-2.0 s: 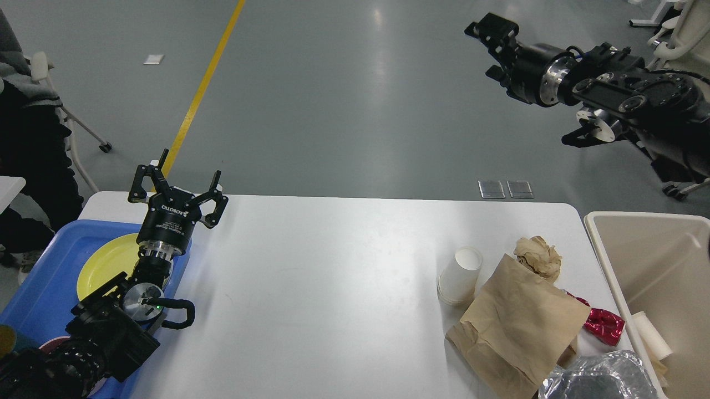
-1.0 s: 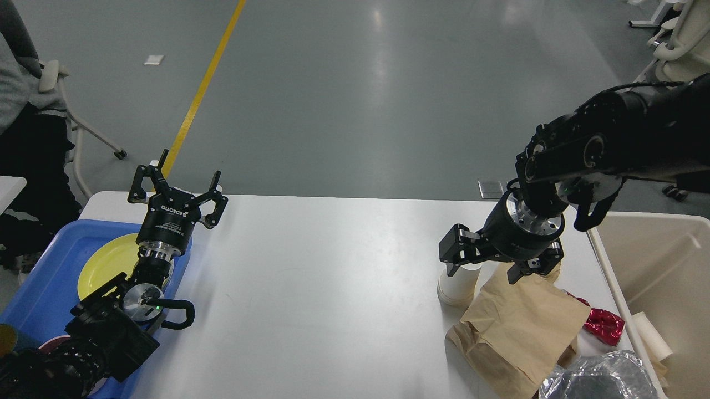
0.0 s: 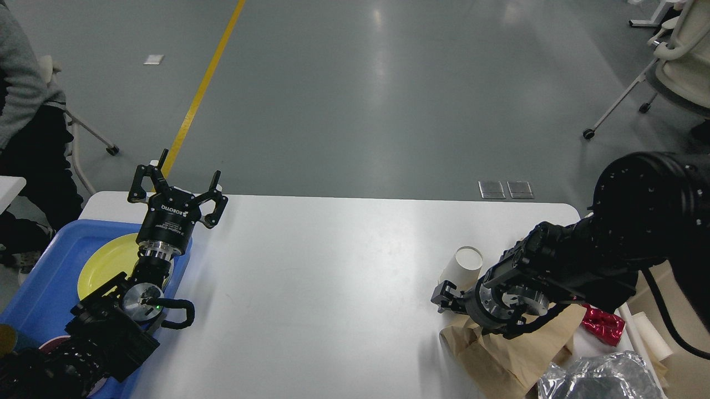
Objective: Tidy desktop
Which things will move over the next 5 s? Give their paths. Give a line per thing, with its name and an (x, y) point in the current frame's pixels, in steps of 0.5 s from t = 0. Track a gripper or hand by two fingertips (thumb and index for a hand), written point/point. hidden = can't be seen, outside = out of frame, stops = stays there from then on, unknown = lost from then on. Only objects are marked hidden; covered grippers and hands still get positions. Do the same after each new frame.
brown paper bag: (515, 335) (511, 339) (519, 317) (552, 278) (627, 251) (695, 243) hidden (655, 284) (661, 288) stops
aluminium foil tray: (599, 385) (610, 385) (612, 395) stops
robot's right gripper: (446, 312)/(470, 323) (472, 343)/(472, 343) (479, 325)/(479, 325) (516, 261)/(516, 261) (531, 226)/(531, 226) outside outside (708, 251)/outside (632, 220)/(684, 245) (525, 285)/(579, 306) (559, 288)/(588, 331)

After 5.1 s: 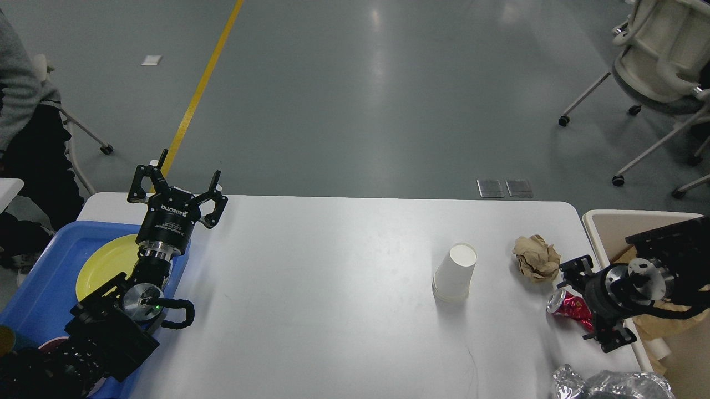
crushed red can: (586, 316) (585, 317) (584, 319) (590, 305) (570, 252) (540, 206) (571, 219) (682, 268) hidden hidden hidden
robot's right gripper: (561, 285)/(581, 331) (581, 297)/(585, 343) (564, 310)/(563, 319) (564, 308)/(564, 308) (580, 256)/(580, 256) (478, 237)/(478, 237) (535, 239)/(535, 239) (657, 263)/(706, 291) (672, 271)/outside (573, 213)/(609, 246) (454, 269)/(507, 287)

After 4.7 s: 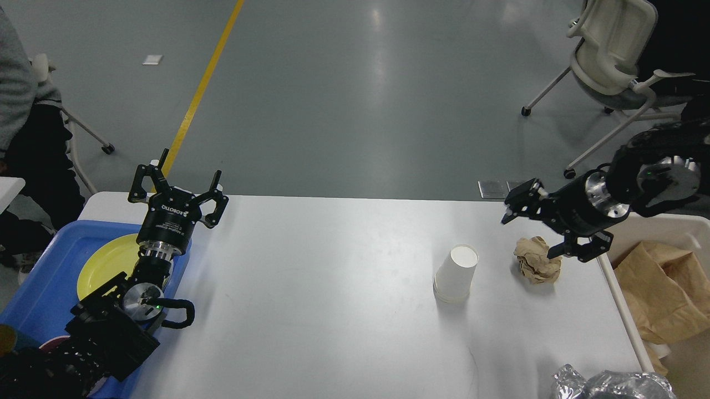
aluminium foil tray: (612, 395) (612, 395) (612, 395) (608, 392) (599, 375) (553, 291) (583, 254) (669, 269) (660, 311) (651, 321) (648, 321)
seated person's left-side hand: outside outside outside (673, 49)/(682, 59) (632, 46)/(640, 57) (589, 42)/(597, 54) (564, 40)/(572, 51) (552, 39)/(559, 50) (554, 40)/(562, 52) (558, 45)/(566, 57) (564, 51)/(572, 62)
seated person's right-side hand: outside outside outside (664, 49)/(666, 63) (623, 46)/(622, 61) (580, 42)/(579, 59) (556, 40)/(554, 56) (543, 39)/(540, 54) (545, 40)/(543, 55) (549, 45)/(545, 61) (552, 52)/(547, 67)
robot's right gripper: (500, 225)/(543, 255) (503, 296)/(556, 317) (555, 346)/(584, 397) (557, 359)/(557, 359) (542, 345)/(542, 345) (497, 244)/(497, 244) (459, 249)/(459, 249) (619, 243)/(619, 243) (669, 270)/outside (610, 188)/(648, 218) (463, 184)/(508, 209)

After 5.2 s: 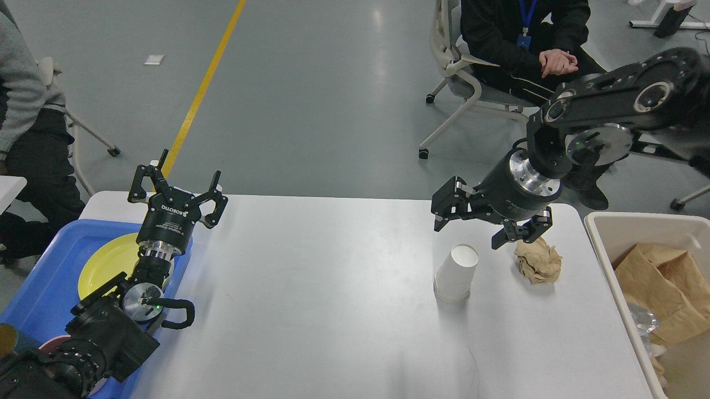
crumpled brown paper ball: (538, 259) (538, 259) (538, 259) (536, 258) (537, 256) (538, 256) (545, 249) (551, 241) (551, 198) (500, 213) (598, 234)
seated person's left-side hand: (566, 53)/(575, 64) (563, 38)/(571, 48) (560, 53)/(569, 65) (560, 73)/(566, 85) (559, 64)/(567, 76) (550, 57)/(558, 69) (525, 58)/(533, 70) (494, 58)/(502, 70) (490, 57)/(498, 69) (502, 65)/(507, 78) (496, 65)/(502, 78)
seated person's right-side hand: (552, 54)/(548, 69) (549, 39)/(544, 55) (548, 54)/(543, 68) (547, 72)/(538, 86) (546, 62)/(537, 77) (536, 57)/(530, 70) (512, 58)/(508, 71) (482, 59)/(481, 72) (477, 58)/(476, 71) (491, 65)/(483, 80) (487, 65)/(477, 81)
robot's right gripper: (438, 226)/(491, 242) (484, 235)/(530, 256) (529, 238)/(568, 264) (518, 244)/(549, 272) (513, 247)/(543, 278) (526, 262)/(528, 264) (529, 258)/(529, 258) (539, 247)/(539, 247) (548, 203)/(548, 203) (502, 225)/(502, 225) (632, 226)/(632, 226)

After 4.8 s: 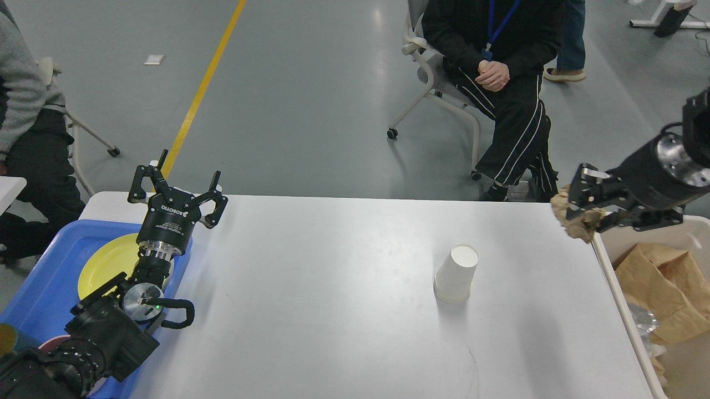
crumpled brown paper ball: (578, 214) (637, 275) (668, 318) hidden hidden hidden hidden hidden hidden hidden hidden
seated person's left-side hand: (498, 65)/(504, 79) (493, 65)/(499, 78) (493, 65)/(499, 78) (496, 65)/(502, 79) (491, 64)/(496, 78) (494, 65)/(499, 79) (494, 65)/(499, 79) (493, 65)/(499, 79) (493, 65)/(498, 79) (490, 65)/(495, 78) (482, 63)/(488, 77)
seated person's right-side hand: (488, 65)/(478, 81) (484, 65)/(474, 80) (484, 65)/(474, 81) (487, 65)/(476, 81) (482, 64)/(472, 80) (485, 67)/(474, 83) (485, 67)/(474, 83) (484, 67)/(473, 83) (483, 67)/(472, 83) (480, 67)/(469, 82) (472, 65)/(461, 79)
grey-sweater person's left-side hand: outside outside outside outside outside outside outside outside (73, 132)/(71, 147) outside (9, 162)/(10, 170)
robot's right gripper: (582, 222)/(582, 222) (698, 277)/(698, 277) (672, 290)/outside (666, 235)/outside (533, 205)/(582, 226) (462, 234)/(509, 248) (428, 244)/(468, 261) (431, 233)/(471, 251) (438, 223)/(479, 242) (438, 248)/(474, 263) (456, 256)/(456, 256)

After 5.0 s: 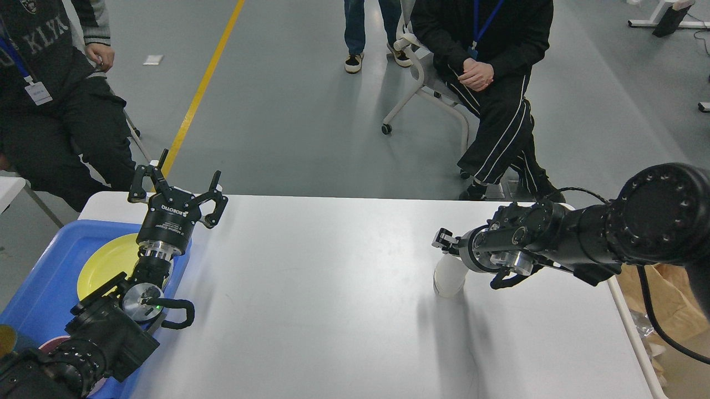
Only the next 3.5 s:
white paper cup: (453, 269) (453, 265) (451, 240) (549, 239) hidden (649, 346) (655, 352) (656, 353)
seated person's left-side hand: (481, 63)/(487, 76) (459, 60)/(466, 73) (450, 61)/(457, 74) (459, 57)/(466, 69) (460, 58)/(467, 70) (463, 55)/(470, 68) (490, 55)/(497, 68) (508, 59)/(515, 73)
seated person's right-side hand: (472, 64)/(460, 79) (449, 61)/(438, 75) (440, 61)/(430, 75) (450, 57)/(441, 71) (450, 59)/(443, 72) (453, 57)/(445, 69) (480, 56)/(472, 70) (500, 61)/(493, 77)
grey-sweater person's left-side hand: (9, 162)/(10, 170) outside outside outside (67, 124)/(65, 135) (149, 115)/(148, 127) (259, 126)/(256, 136) (337, 150)/(331, 159)
grey-sweater person's right-side hand: (92, 62)/(104, 70) (93, 59)/(102, 65) (92, 64)/(100, 73) (96, 62)/(104, 70) (156, 58)/(163, 67) (229, 52)/(233, 61) outside (477, 98)/(476, 107)
robot's right gripper: (456, 256)/(456, 256) (458, 251)/(458, 251) (461, 205)/(461, 205) (540, 220)/(540, 220) outside (679, 262)/outside (627, 181)/(674, 202) (527, 91)/(530, 137)

